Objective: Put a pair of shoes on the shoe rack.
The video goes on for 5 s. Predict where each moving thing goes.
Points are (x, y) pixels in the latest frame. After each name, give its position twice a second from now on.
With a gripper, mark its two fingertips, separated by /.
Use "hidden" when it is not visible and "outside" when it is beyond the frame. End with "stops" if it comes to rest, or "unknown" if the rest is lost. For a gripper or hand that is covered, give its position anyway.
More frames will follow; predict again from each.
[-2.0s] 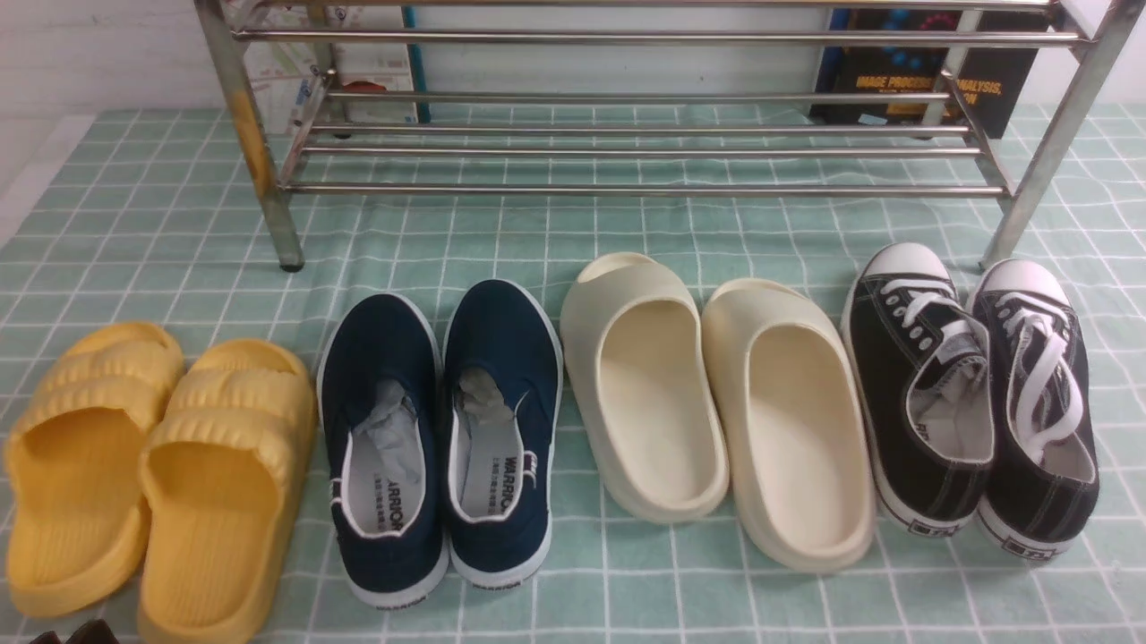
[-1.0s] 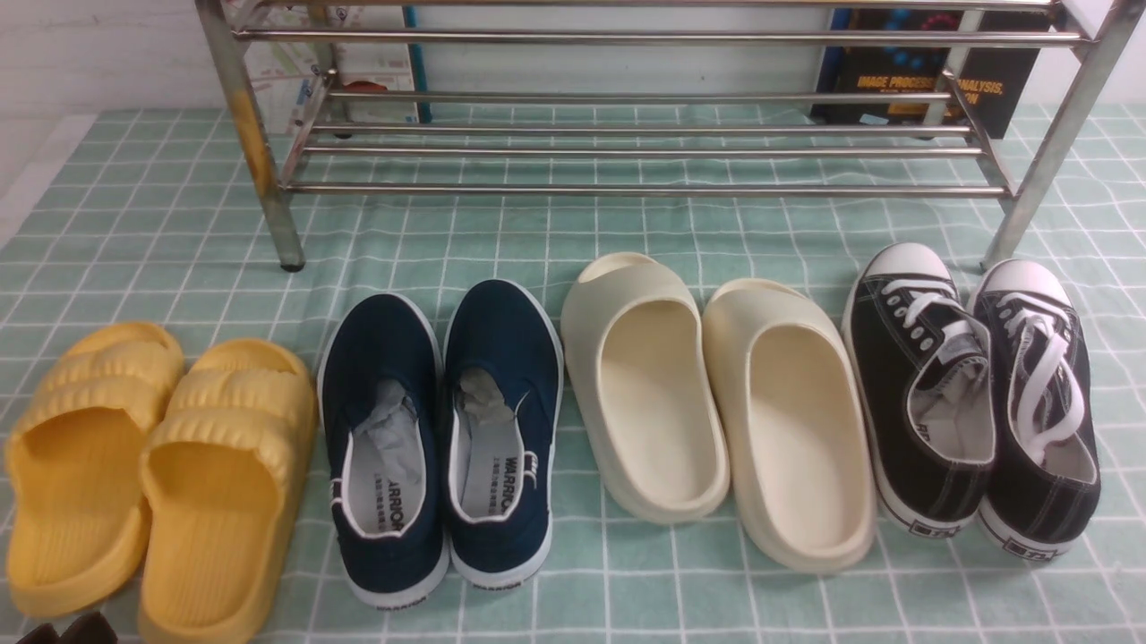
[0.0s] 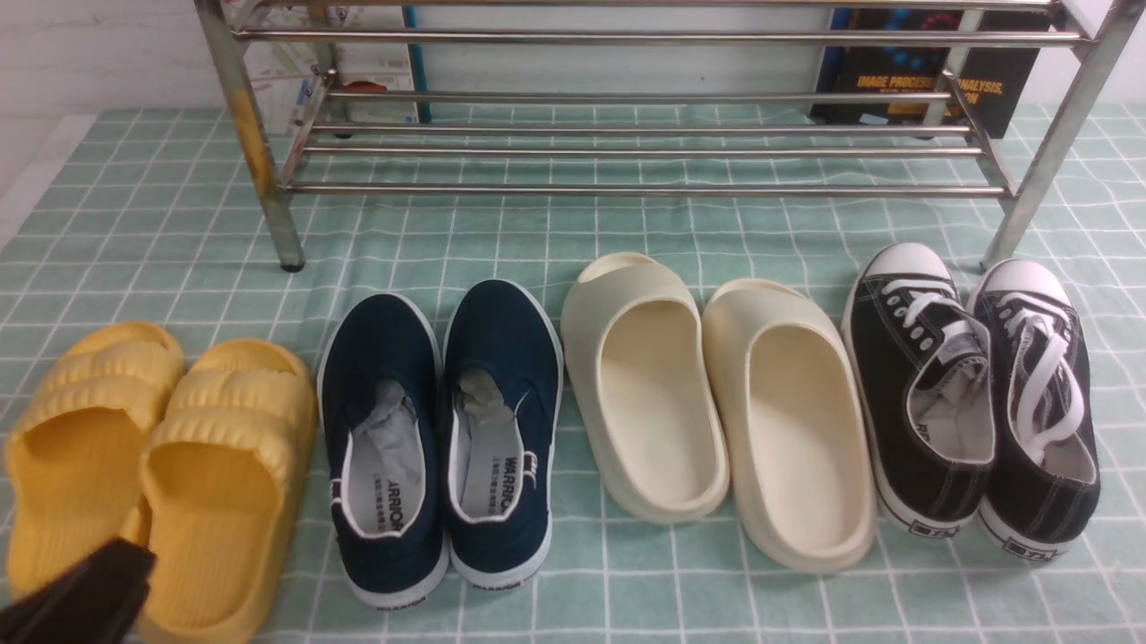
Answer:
navy slip-on shoe: (383, 447) (383, 447) (383, 447) (383, 447) (385, 447) (367, 343) (355, 225) (372, 177) (389, 129) (385, 152) (385, 163)
robot's left gripper: (133, 584)/(135, 556) outside (191, 433)/(196, 434) (312, 471)/(383, 467) (354, 489)/(358, 489) (311, 357)/(315, 357) (313, 235)/(317, 235) (348, 190)/(352, 189) (356, 145)/(360, 144) (347, 151)/(369, 147) (325, 158)/(363, 152)

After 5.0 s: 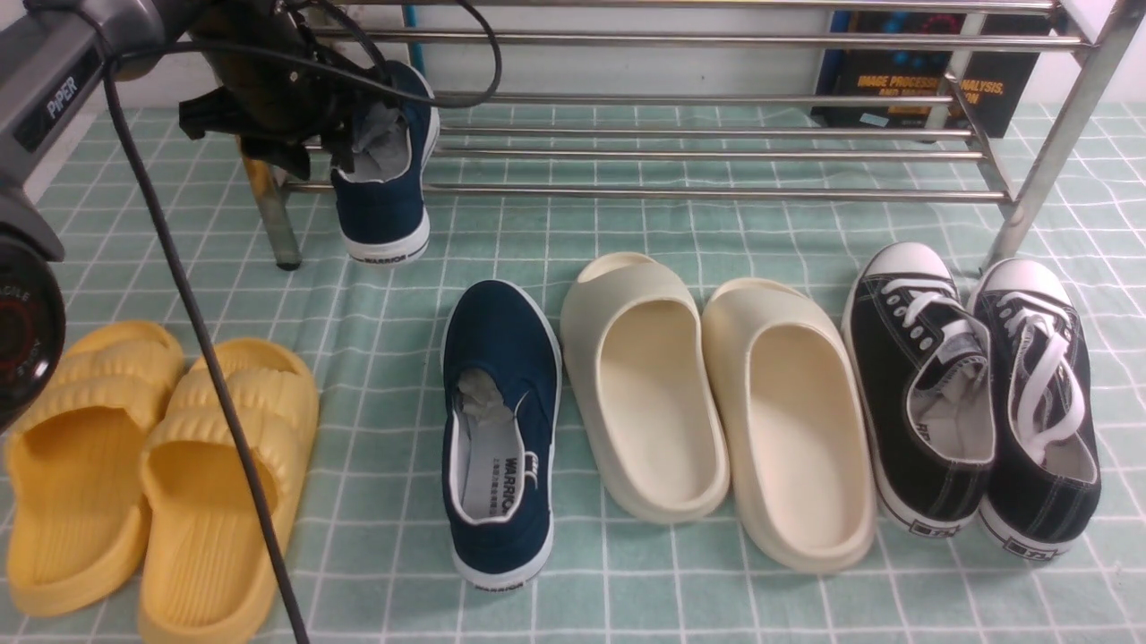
navy slip-on shoe: (385, 163) (385, 162) (385, 159) (385, 148) (385, 137) stops
robot's left gripper: (325, 158)/(363, 152) (310, 161)/(333, 159) (295, 116)/(300, 116) (376, 254)/(380, 253) (362, 192)/(366, 191) (366, 191)/(371, 190) (364, 183)/(371, 182) (297, 121)/(353, 114) (363, 299)/(396, 302) (416, 462)/(451, 463) (462, 475)/(509, 472)

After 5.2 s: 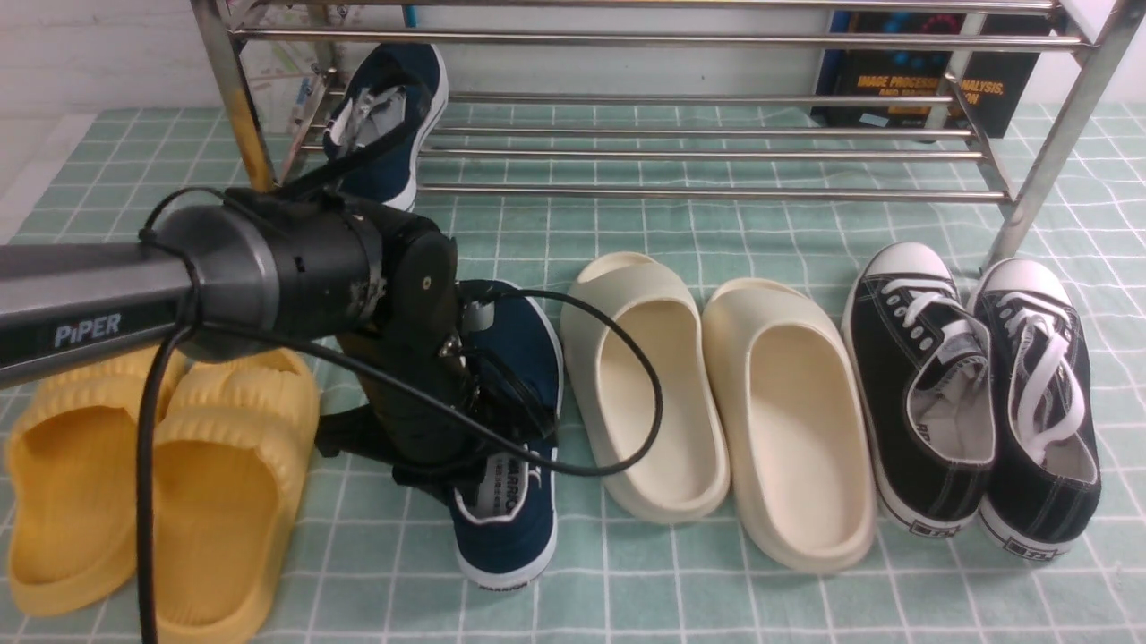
navy slip-on shoe: (505, 433) (498, 332) (475, 227) (473, 163) (486, 136) (492, 137) (492, 151) (492, 159) (492, 158) (485, 159) (471, 161)
robot's left gripper: (473, 483)/(487, 483) (439, 305)/(440, 305) (440, 253)/(441, 253) (442, 180)/(443, 180) (464, 156)/(465, 156) (453, 143)/(467, 141) (433, 108)/(469, 101) (389, 68)/(394, 68) (535, 256)/(535, 256) (529, 201)/(529, 201) (493, 154)/(493, 154)

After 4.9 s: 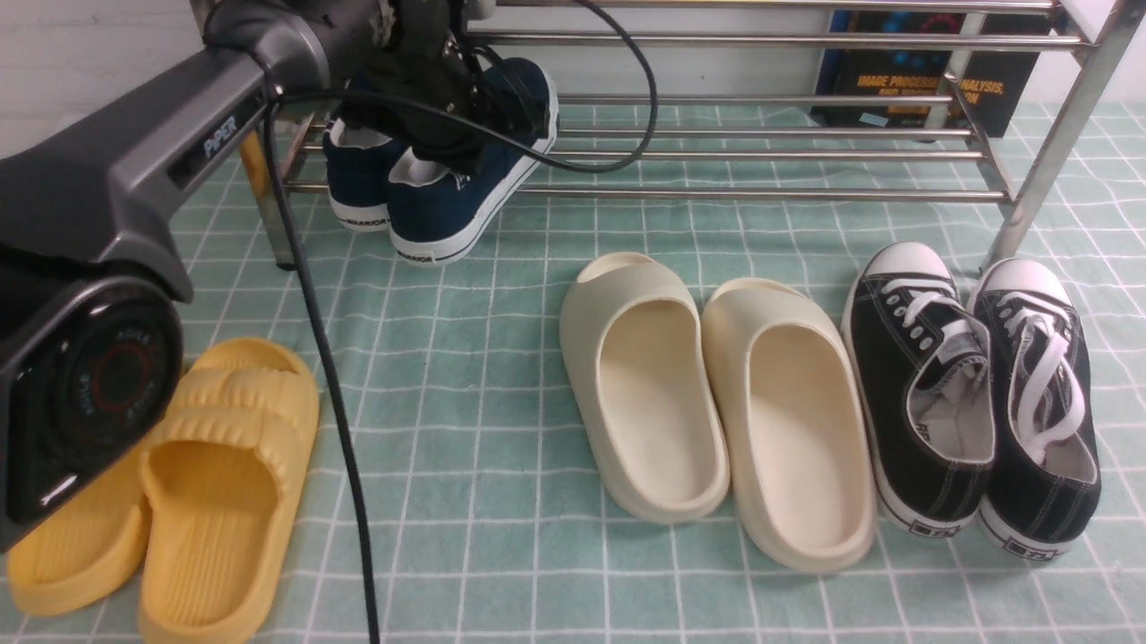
navy slip-on shoe: (471, 161) (471, 161) (471, 161) (472, 160) (489, 147) (496, 136) stops
robot's left gripper: (486, 150)/(486, 150) (466, 101)/(466, 101) (403, 232)/(403, 232) (419, 233)/(419, 233) (471, 205)/(472, 205) (476, 200)/(476, 200) (452, 191)/(467, 193) outside outside outside outside

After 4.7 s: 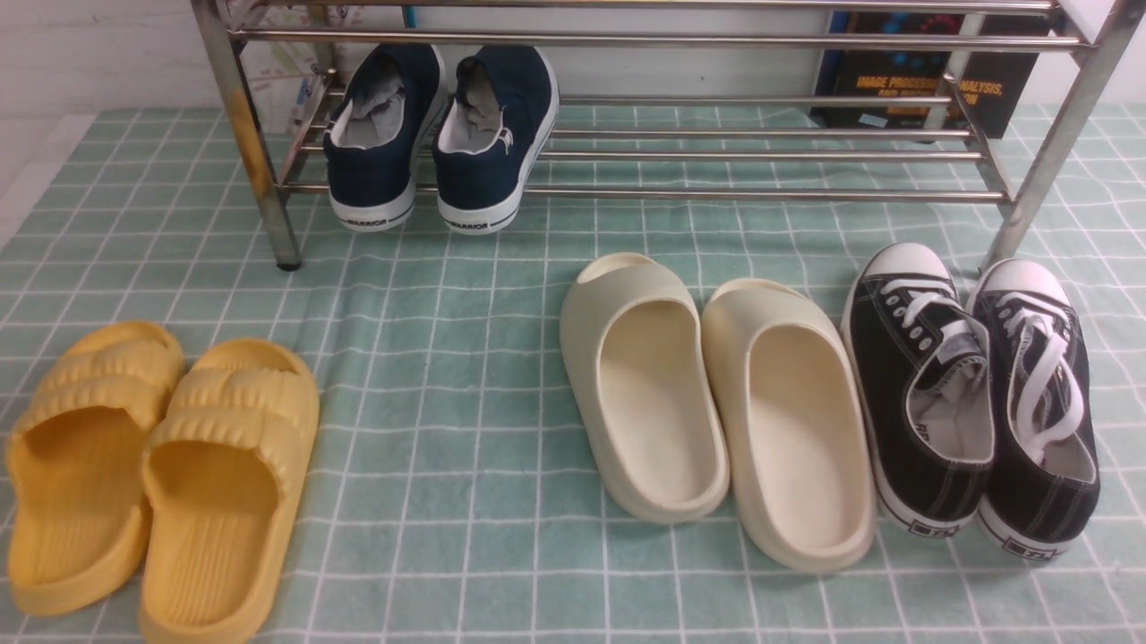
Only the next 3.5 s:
robot's left gripper: outside outside outside (51, 623)/(51, 623) (58, 636)/(58, 636) stops

